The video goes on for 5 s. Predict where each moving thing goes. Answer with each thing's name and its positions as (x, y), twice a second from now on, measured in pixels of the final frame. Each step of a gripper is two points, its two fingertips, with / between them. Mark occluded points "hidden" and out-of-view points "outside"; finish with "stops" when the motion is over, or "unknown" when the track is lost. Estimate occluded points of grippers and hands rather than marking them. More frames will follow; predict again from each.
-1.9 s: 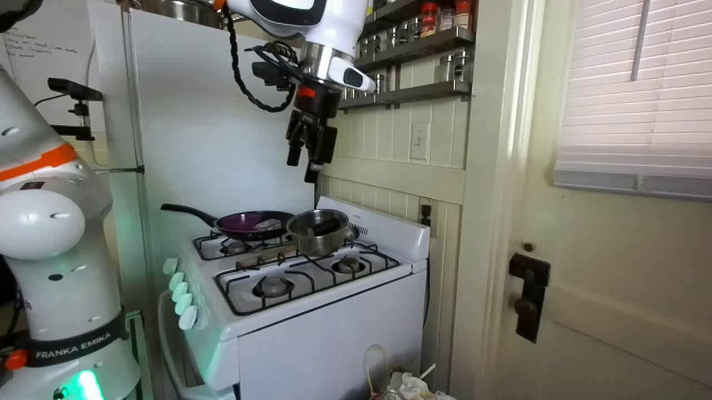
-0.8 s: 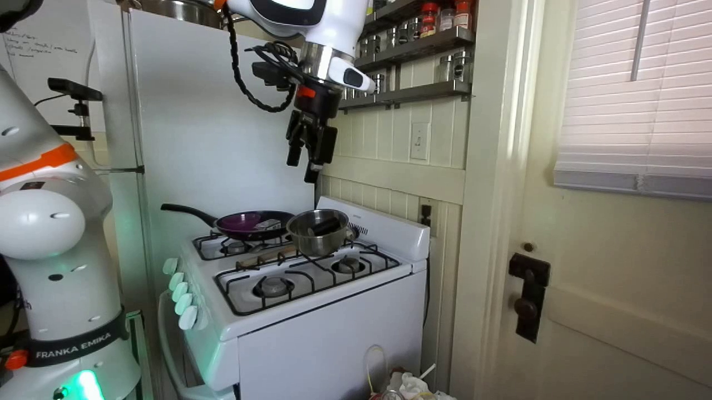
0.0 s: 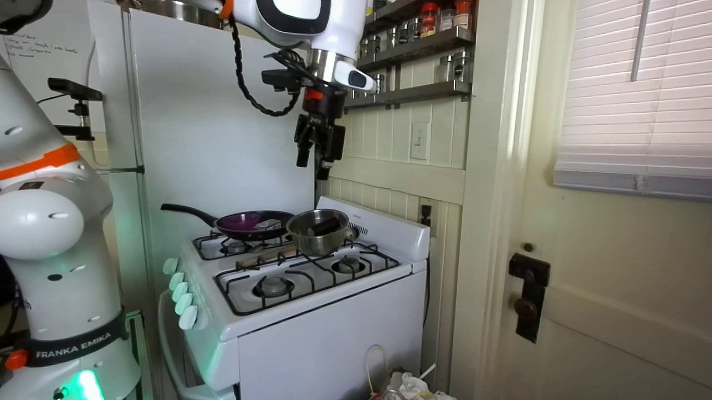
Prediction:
gripper: (321, 180)/(302, 168) (342, 192)/(318, 185) (353, 199)/(329, 195) (353, 200)/(329, 197) (357, 209)/(333, 205) (357, 221)/(333, 216) (357, 220)/(333, 215) (357, 224)/(335, 217) (353, 232)/(332, 223) (353, 237)/(331, 228) (352, 240)/(331, 231)

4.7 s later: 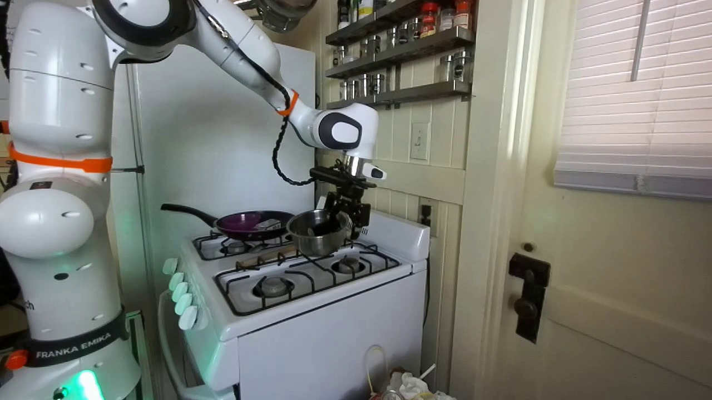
stainless steel bowl: (319, 232) (320, 232) (320, 232) (321, 232) (323, 231) (329, 227) (330, 216) (329, 201) (329, 196) (330, 199) (332, 202)
gripper: (353, 240)/(331, 230) (352, 241)/(331, 232) (345, 243)/(336, 238) (341, 241)/(339, 240) (344, 239)/(343, 238) (351, 234)/(349, 233) (353, 227)/(352, 227) (351, 203)/(350, 202) (352, 203)/(351, 203) (356, 217)/(354, 217) (354, 210)/(352, 209)

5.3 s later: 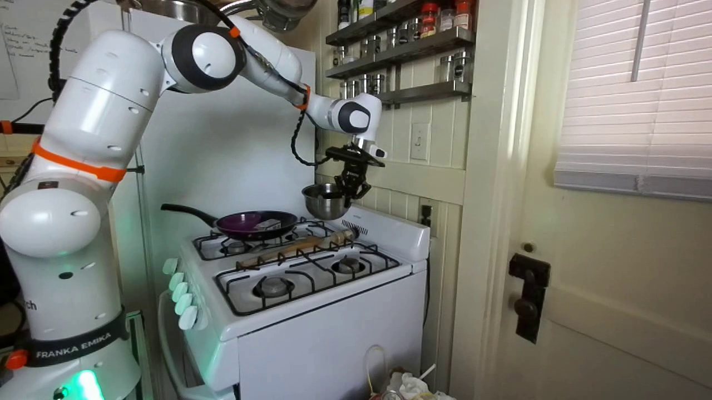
stainless steel bowl: (326, 201) (333, 202) (332, 204) (321, 207) (314, 202) (312, 192) (306, 189) (307, 190) (308, 193) (310, 200) (312, 205)
gripper: (348, 209)/(346, 208) (352, 209)/(351, 208) (351, 211)/(350, 210) (337, 215)/(336, 214) (332, 213)/(331, 213) (327, 197)/(326, 197) (319, 196)/(318, 196) (327, 202)/(326, 202) (321, 206)/(320, 205) (323, 213)/(322, 212) (319, 214)/(318, 213)

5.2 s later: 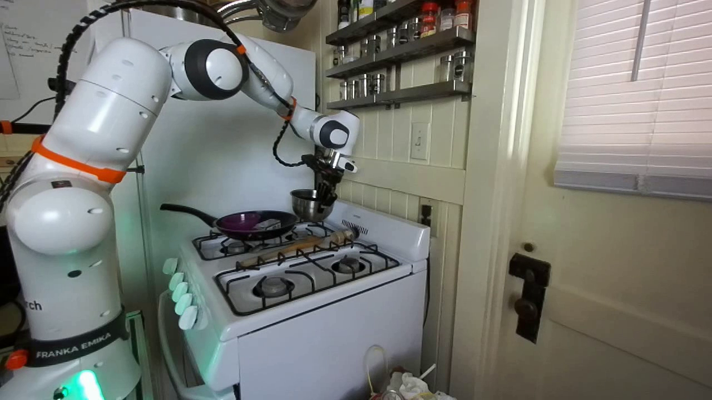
gripper: (320, 214)/(319, 213) (324, 219)/(324, 218) (329, 216)/(324, 212) (333, 205)/(323, 196) (330, 197)/(316, 188) (339, 201)/(319, 194) (344, 206)/(324, 198) (347, 221)/(328, 211) (350, 224)/(332, 215) (354, 225)/(336, 216) (344, 229)/(328, 219)

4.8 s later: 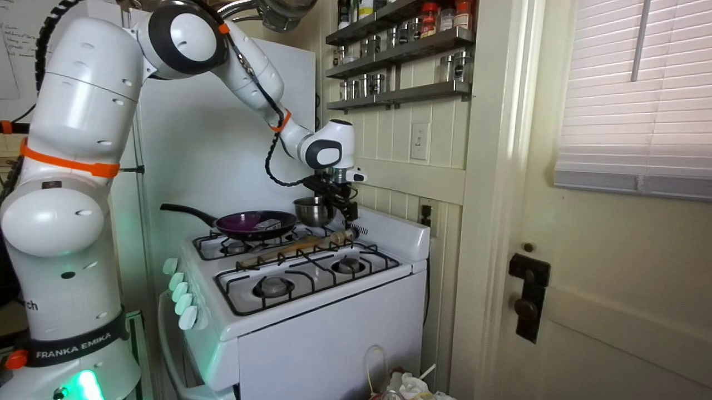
gripper: (347, 228)/(330, 219) (346, 233)/(330, 223) (348, 239)/(332, 229) (345, 239)/(329, 229) (346, 239)/(331, 229) (345, 239)/(329, 228) (344, 235)/(328, 225) (346, 237)/(331, 227) (345, 238)/(331, 228) (343, 240)/(330, 228) (345, 244)/(332, 232)

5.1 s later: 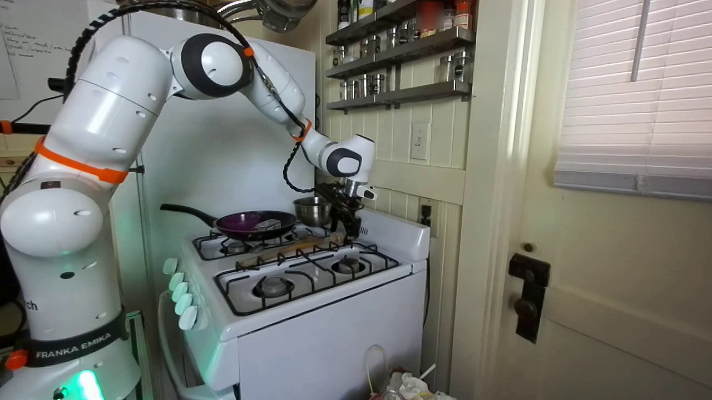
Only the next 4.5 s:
glass spice jar: (344, 236) (344, 236) (344, 236) (344, 235) (346, 226) (351, 209) (350, 183) (353, 151) (349, 126) (347, 120)
gripper: (346, 244)/(333, 232) (346, 244)/(333, 232) (343, 243)/(333, 234) (341, 242)/(334, 236) (340, 236)/(333, 229) (347, 219)/(339, 214) (347, 193)/(338, 190) (352, 165)/(344, 163) (347, 137)/(341, 138) (347, 132)/(342, 134)

